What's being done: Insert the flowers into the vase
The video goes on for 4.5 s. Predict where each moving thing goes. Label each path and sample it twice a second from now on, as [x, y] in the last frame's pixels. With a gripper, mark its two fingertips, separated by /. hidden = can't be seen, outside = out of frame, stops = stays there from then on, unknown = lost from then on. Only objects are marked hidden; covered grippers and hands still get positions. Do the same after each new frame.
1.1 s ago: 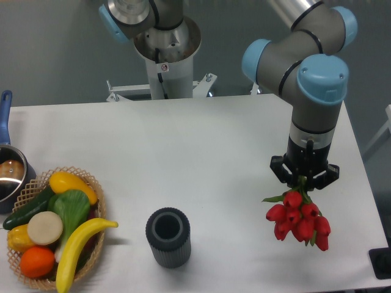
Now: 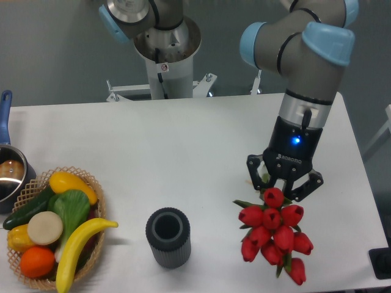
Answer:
red tulip bouquet: [273, 230] [240, 217] [211, 206] [192, 212] [184, 222] [176, 228] [169, 225] [163, 221] [161, 226] [161, 226]
gripper: [269, 213]/[269, 213] [231, 206]/[231, 206] [204, 198]/[204, 198] [184, 210]/[184, 210] [176, 221]/[176, 221] [172, 228]/[172, 228] [164, 226]/[162, 223] [188, 233]/[163, 199] [211, 215]/[182, 186] [275, 193]/[238, 173]

